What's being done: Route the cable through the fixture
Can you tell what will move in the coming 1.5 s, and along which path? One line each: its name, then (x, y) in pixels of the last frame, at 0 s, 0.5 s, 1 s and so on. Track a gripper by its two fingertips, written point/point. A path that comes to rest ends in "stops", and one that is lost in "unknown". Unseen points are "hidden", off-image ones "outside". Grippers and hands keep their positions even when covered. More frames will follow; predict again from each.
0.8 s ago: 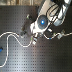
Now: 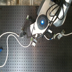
robot's right gripper: (40, 29)/(41, 29) (41, 27)/(41, 27) (40, 27)/(41, 27) (41, 28)/(41, 27)

